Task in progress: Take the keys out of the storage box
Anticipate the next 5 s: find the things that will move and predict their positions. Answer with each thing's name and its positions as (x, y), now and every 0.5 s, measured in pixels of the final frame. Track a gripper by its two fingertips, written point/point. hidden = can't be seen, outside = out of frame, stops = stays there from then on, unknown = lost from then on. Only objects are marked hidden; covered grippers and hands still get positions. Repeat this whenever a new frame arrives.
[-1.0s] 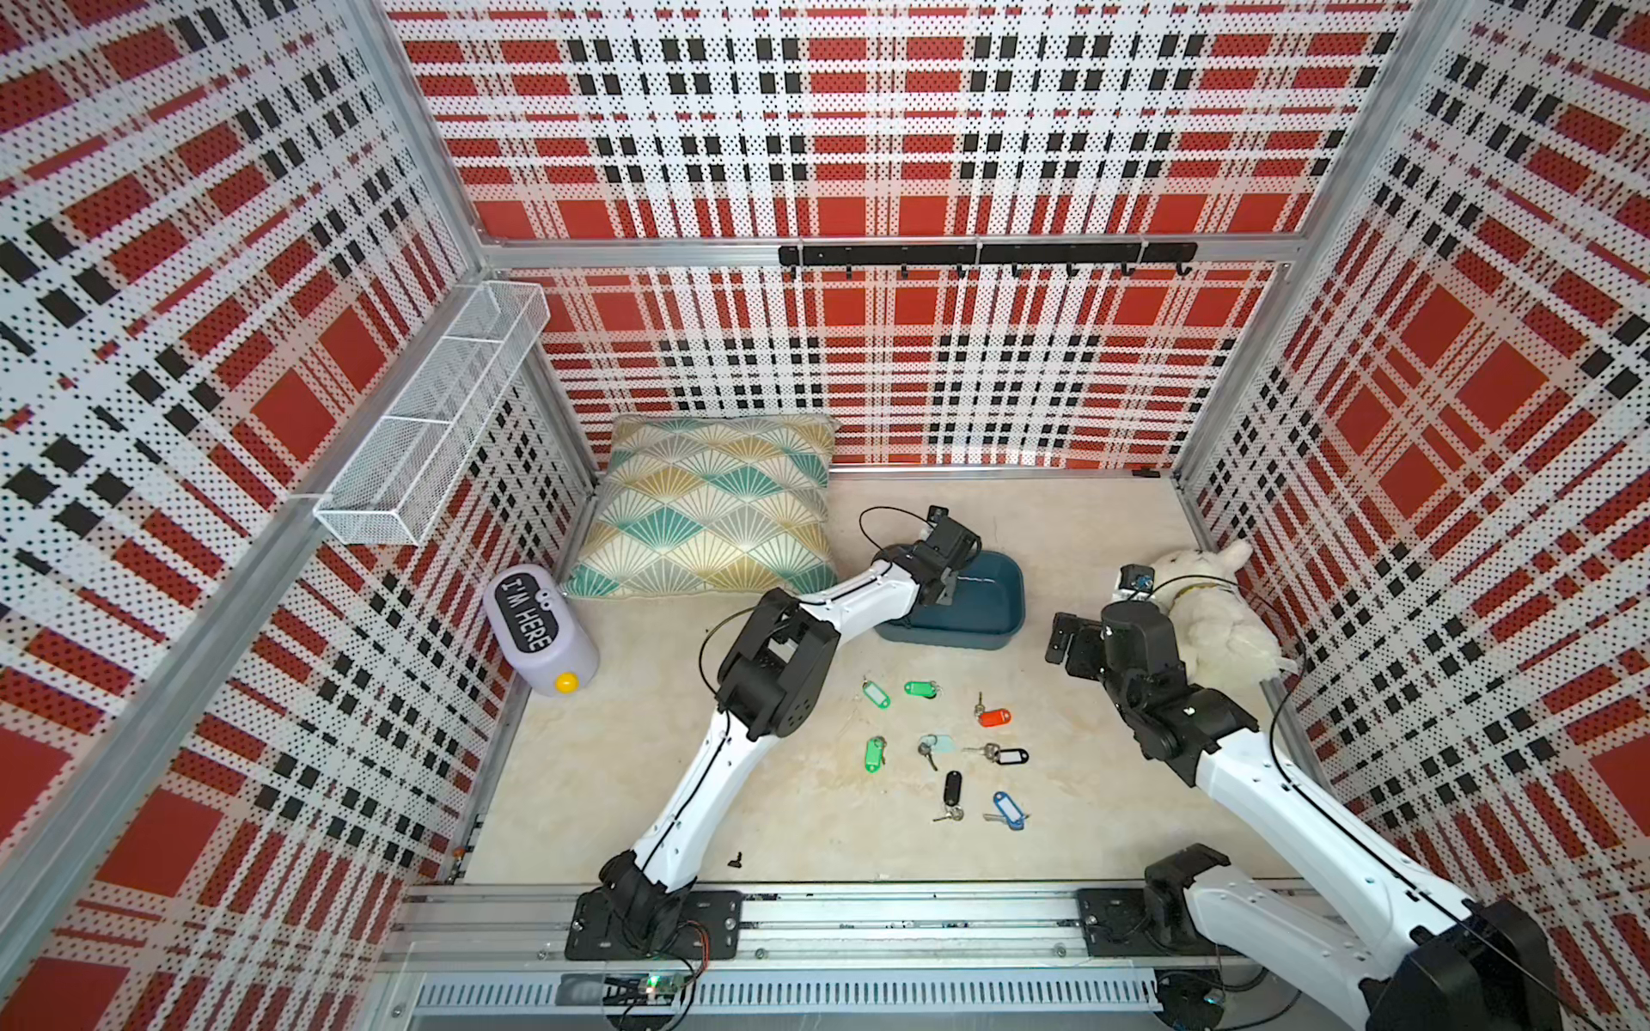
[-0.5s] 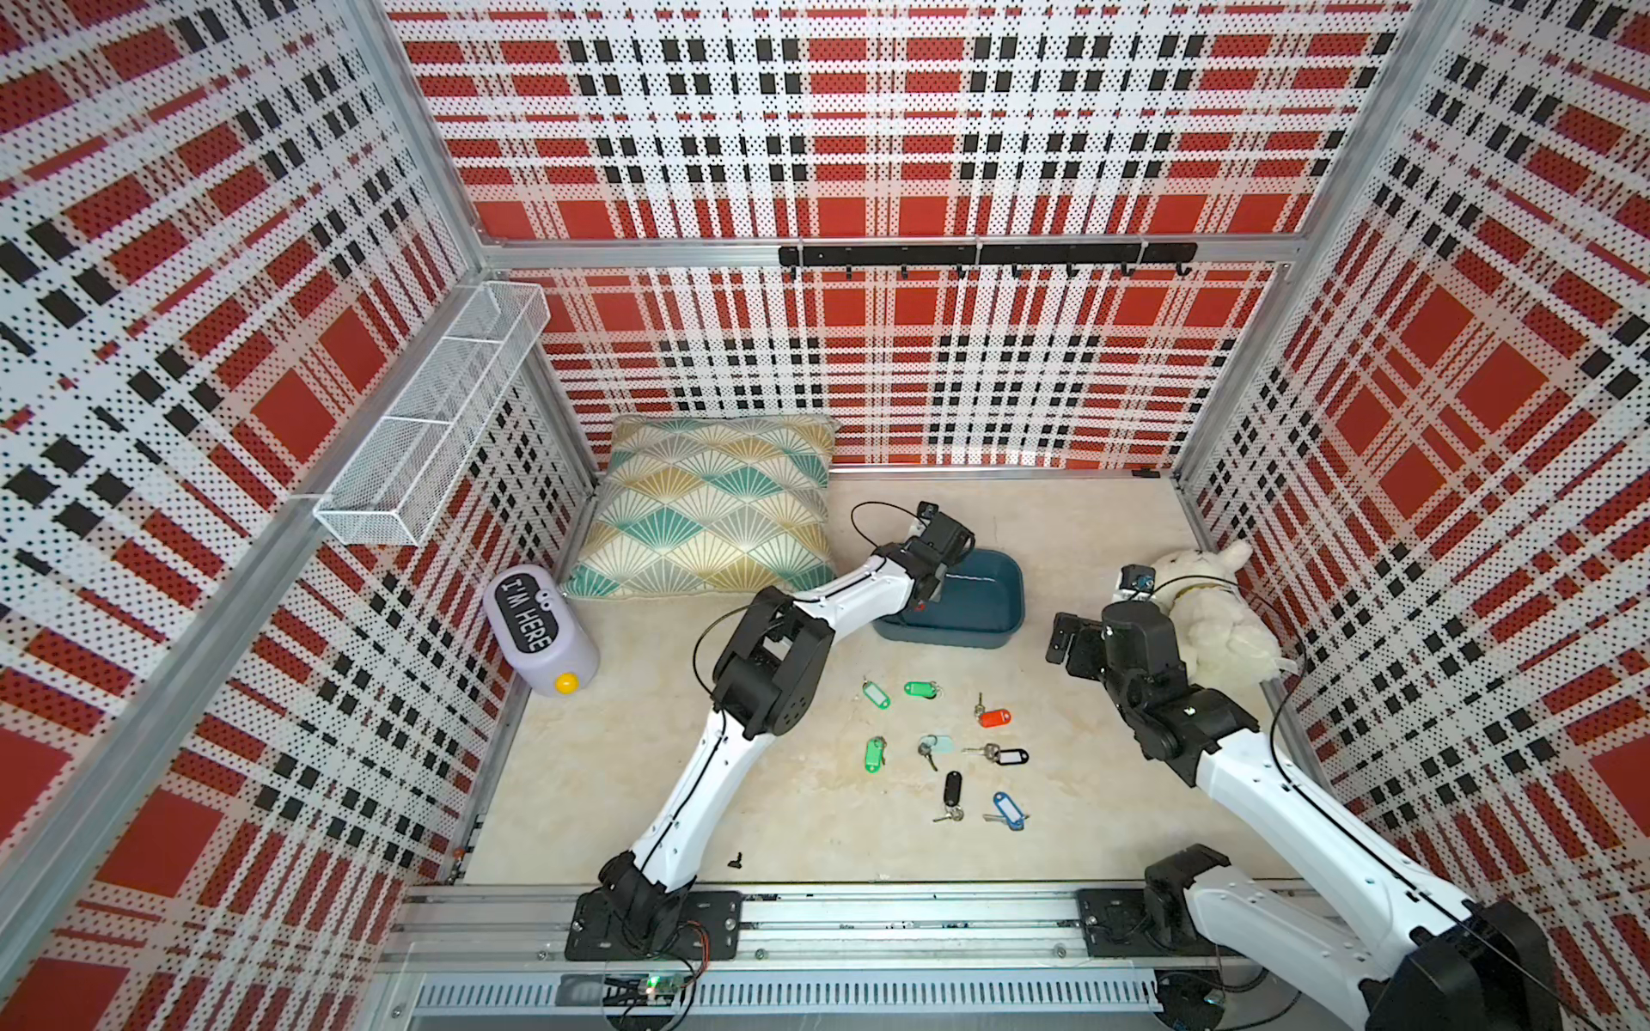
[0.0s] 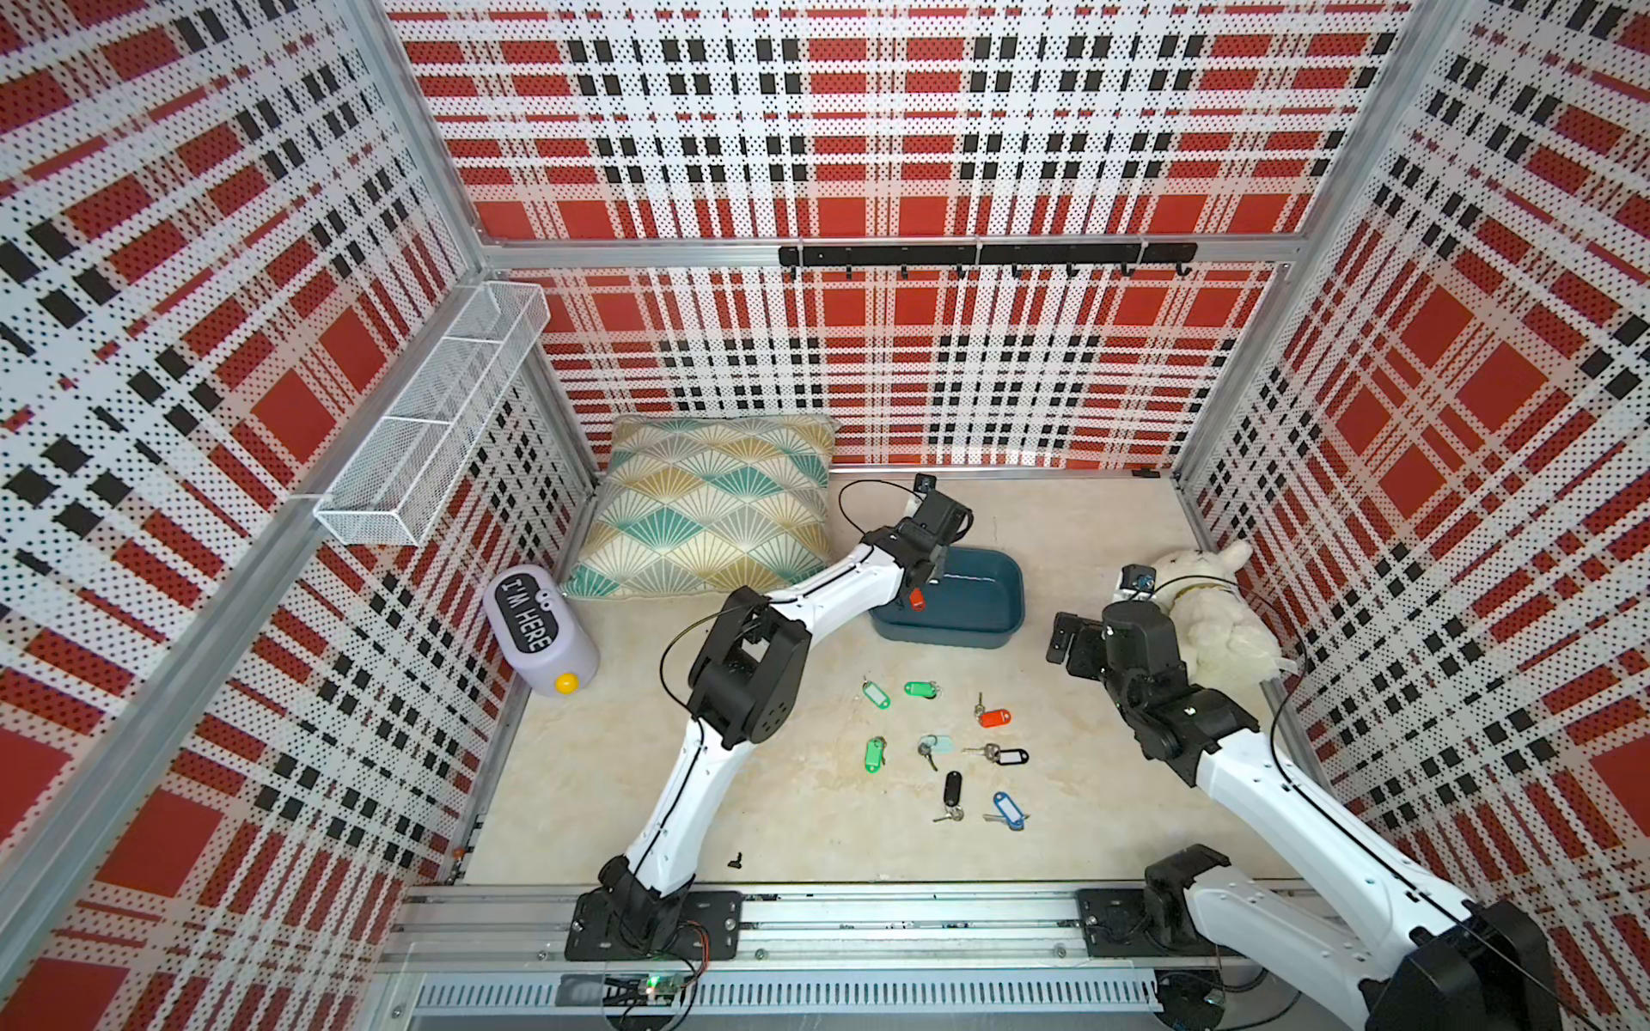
key with red tag: (915, 593) hidden hidden hidden hidden hidden hidden hidden (879, 814) stops
robot's left gripper: (913, 544)/(914, 544) (900, 578)/(925, 582) (906, 586)/(930, 590) (906, 564)/(911, 565) (910, 559)/(911, 559) (907, 555)/(908, 555) (908, 555)/(909, 555) (908, 667)/(909, 667) (887, 799)/(889, 800) (876, 800)/(880, 800) (843, 780)/(892, 784)
robot's right gripper: (1059, 618)/(1127, 632) (1053, 614)/(1120, 627) (1042, 595)/(1108, 605) (1030, 584)/(1096, 591) (1026, 582)/(1091, 588) (1021, 580)/(1085, 586) (1023, 580)/(1088, 587) (1031, 589)/(1096, 598) (1027, 617)/(1094, 625) stops

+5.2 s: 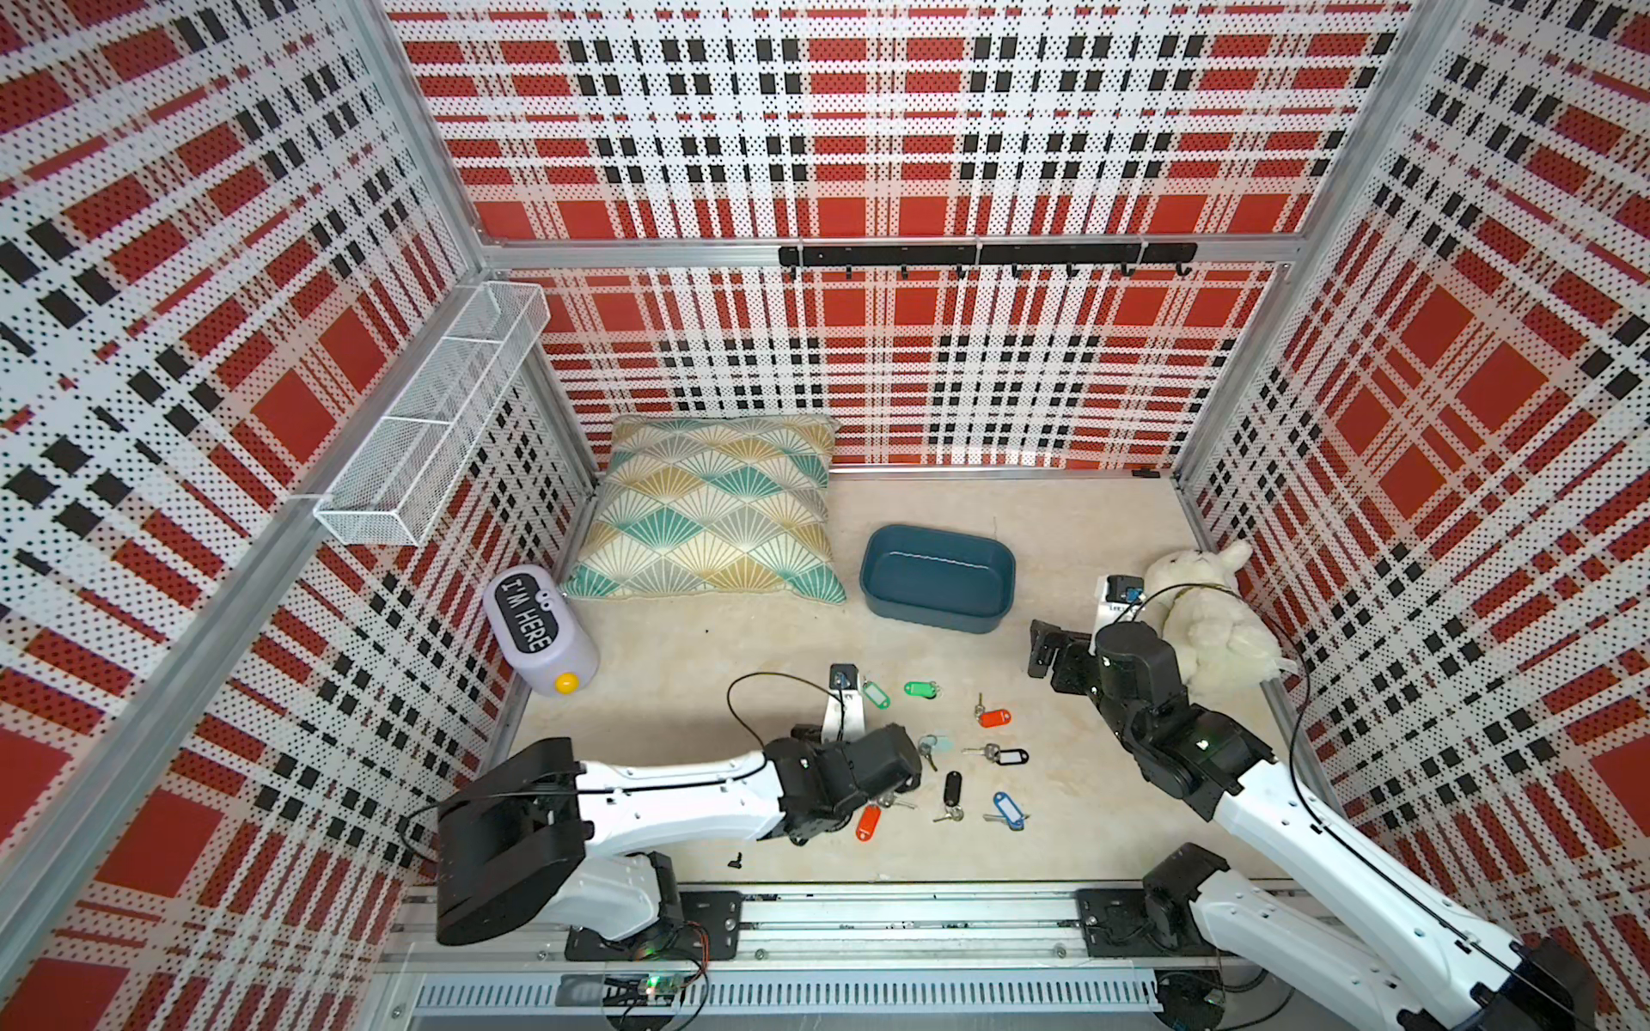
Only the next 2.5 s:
robot's left gripper: (824, 731)/(892, 733) (707, 616)/(772, 591) (641, 643)/(707, 625) (634, 612)/(699, 600) stops
robot's right gripper: (1033, 626)/(1101, 634) (1051, 622)/(1124, 630) (1098, 614)/(1168, 628) (1085, 602)/(1153, 607) (1076, 601)/(1140, 603) (1075, 601)/(1139, 602)

